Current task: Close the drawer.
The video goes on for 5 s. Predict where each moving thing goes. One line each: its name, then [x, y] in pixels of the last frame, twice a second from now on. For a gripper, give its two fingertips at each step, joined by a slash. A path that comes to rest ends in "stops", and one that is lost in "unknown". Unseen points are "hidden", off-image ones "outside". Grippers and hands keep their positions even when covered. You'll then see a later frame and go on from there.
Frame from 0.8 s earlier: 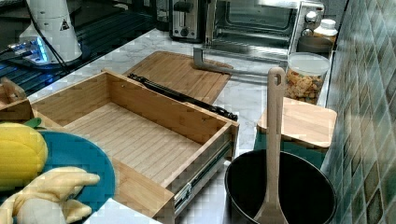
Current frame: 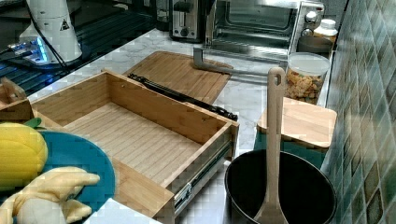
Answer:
wooden drawer with black handle: [136, 131] [136, 131] [136, 131] [136, 131] [136, 131] [135, 132] [112, 149] [83, 170] [54, 191] [52, 193] [50, 195]
black robot gripper: outside outside outside [194, 92]/[197, 93] [190, 96]/[194, 97] [186, 100]/[190, 102] [167, 115]/[171, 117] [144, 132]/[149, 134] [121, 149]/[126, 152] [119, 151]/[124, 153] [118, 152]/[123, 154]

